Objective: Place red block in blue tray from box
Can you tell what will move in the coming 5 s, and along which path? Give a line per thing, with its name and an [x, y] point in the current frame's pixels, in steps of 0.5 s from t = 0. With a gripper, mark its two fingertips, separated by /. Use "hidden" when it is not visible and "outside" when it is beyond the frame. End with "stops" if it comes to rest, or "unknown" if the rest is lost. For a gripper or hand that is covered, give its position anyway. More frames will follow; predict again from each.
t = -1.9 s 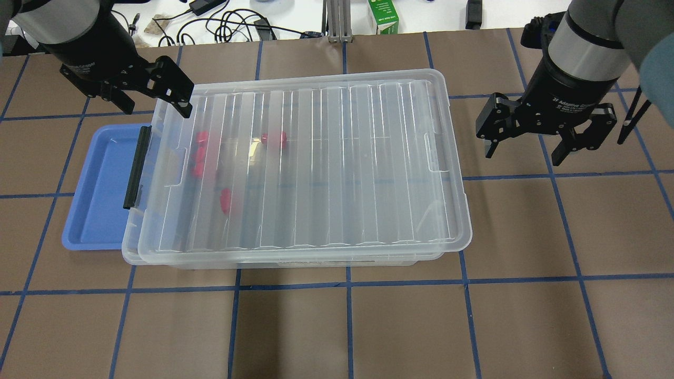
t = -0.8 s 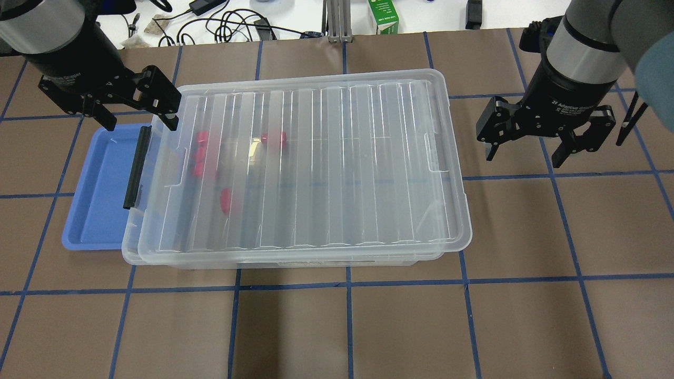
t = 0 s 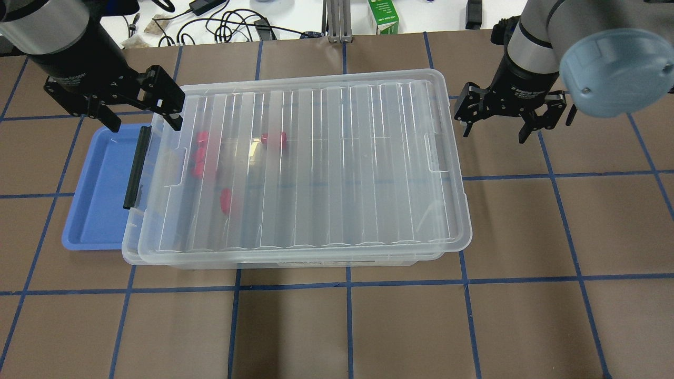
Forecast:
clear plastic lid: [303, 163] [303, 163] [303, 163] [303, 163] [303, 163] [307, 163] [319, 163] [335, 162] [360, 160] [377, 160] [385, 160]
robot's right gripper: [468, 133]/[519, 139] [451, 134]/[499, 139] [445, 140]/[492, 144] [443, 143]/[488, 146] [439, 144]/[484, 148] [441, 144]/[485, 147] [452, 143]/[497, 144] [473, 139]/[518, 139] [497, 136]/[543, 135] [513, 132]/[560, 130] [521, 133]/[568, 128]

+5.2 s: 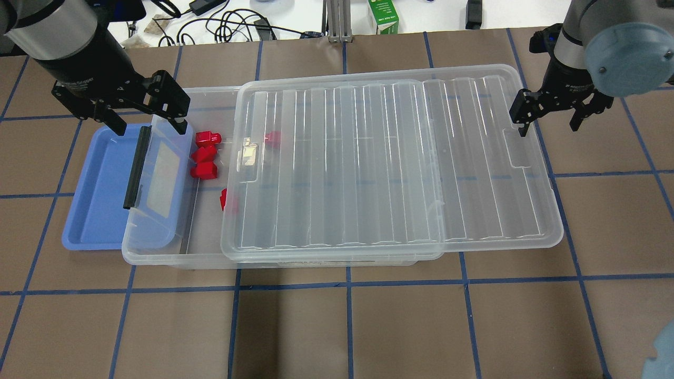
clear plastic lid: [388, 160] [402, 159] [409, 158] stops
robot's left gripper: [125, 130]/[182, 128] [129, 130]/[186, 128] [136, 131]/[191, 131] [158, 160]/[206, 160] [173, 180]/[218, 180] [181, 187]/[224, 187] [192, 191]/[232, 190] [190, 191]/[229, 190] [190, 202]/[229, 197] [194, 207]/[232, 199] [199, 207]/[236, 198]
robot's right gripper: [524, 133]/[571, 128] [537, 133]/[584, 127] [545, 133]/[592, 126] [548, 134]/[595, 127] [549, 132]/[596, 126] [552, 121]/[601, 114] [562, 106]/[616, 100] [558, 109]/[616, 102] [554, 124]/[611, 117] [554, 130]/[611, 123] [559, 131]/[616, 124]

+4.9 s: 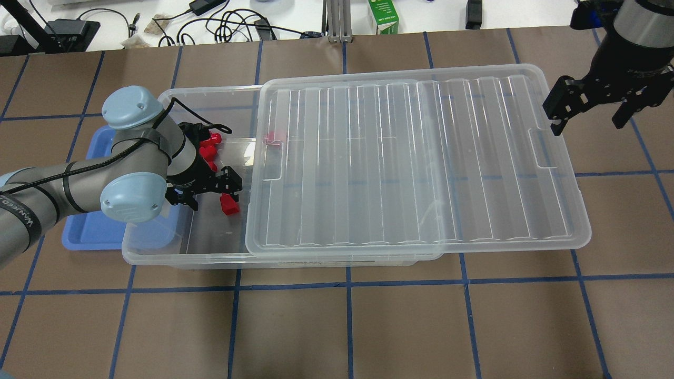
red block: [229, 201] [229, 201] [228, 200] [218, 187] [195, 176] [151, 168] [108, 160] [116, 174] [121, 184] [125, 187] [130, 188]
robot's left gripper: [197, 207]/[235, 198] [205, 207]/[240, 199] [213, 210]/[239, 203] [219, 203]/[233, 199] [200, 179]/[216, 174] [157, 157]/[175, 153] [99, 165]/[114, 163] [112, 181]/[123, 181] [117, 193]/[128, 195] [102, 185]/[126, 186] [87, 157]/[128, 158]
robot's right gripper: [557, 131]/[614, 124] [561, 130]/[619, 124] [561, 130]/[619, 123] [561, 130]/[619, 123] [560, 131]/[618, 125] [559, 131]/[617, 125] [560, 131]/[617, 125] [586, 132]/[641, 128] [590, 131]/[640, 125] [578, 141]/[626, 136] [573, 146]/[620, 143]

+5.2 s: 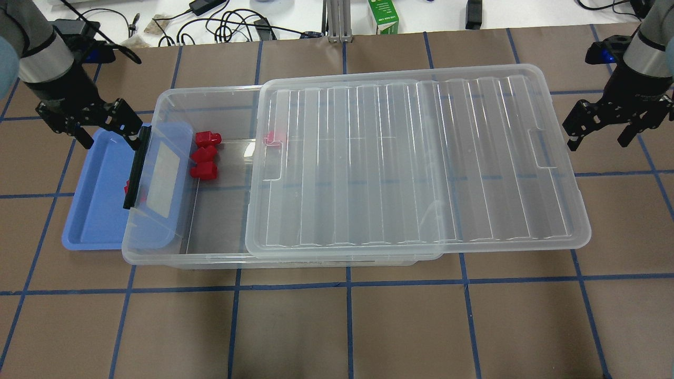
clear plastic lid: [414, 158] [404, 159] [393, 159] [383, 160] [361, 161] [338, 162] [321, 163] [312, 163] [303, 163] stops
robot's left gripper: [91, 145]/[136, 145] [110, 121]/[167, 124] [120, 114]/[177, 118] [125, 106]/[181, 109] [121, 109]/[177, 113] [119, 109]/[175, 114] [119, 110]/[175, 115] [120, 114]/[176, 117] [131, 117]/[188, 121] [136, 116]/[193, 124] [129, 112]/[186, 116]
robot's right gripper: [572, 147]/[620, 143] [568, 147]/[616, 145] [558, 146]/[606, 145] [538, 145]/[585, 145] [516, 145]/[564, 146] [491, 145]/[539, 149] [472, 148]/[519, 153] [459, 150]/[506, 155] [459, 144]/[506, 149] [468, 114]/[519, 119] [471, 118]/[528, 126]

